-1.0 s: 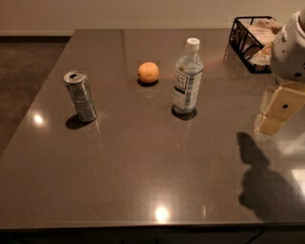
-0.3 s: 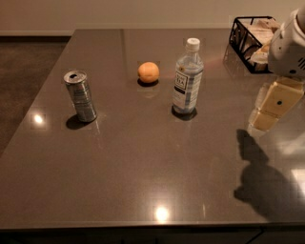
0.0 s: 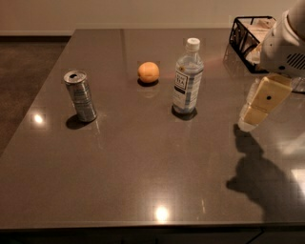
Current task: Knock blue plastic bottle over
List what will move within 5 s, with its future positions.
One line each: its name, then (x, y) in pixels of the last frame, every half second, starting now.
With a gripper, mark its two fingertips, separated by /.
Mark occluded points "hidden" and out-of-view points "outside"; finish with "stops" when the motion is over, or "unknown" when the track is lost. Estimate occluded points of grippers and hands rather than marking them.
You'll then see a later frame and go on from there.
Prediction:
clear plastic bottle with blue label: (188, 80) (188, 80) (188, 80) (188, 80) (188, 80) (188, 79) (188, 79) (188, 79) (191, 80) (193, 89) (189, 99)
robot gripper: (245, 128)/(243, 109) (230, 118)/(232, 97) (215, 109)/(221, 87) (199, 100)/(209, 77) (183, 91)/(198, 67) (178, 86)/(191, 66) (176, 81)/(184, 71) (177, 81)/(184, 71) (180, 85)/(186, 74) (180, 97)/(185, 86) (178, 109)/(182, 97)

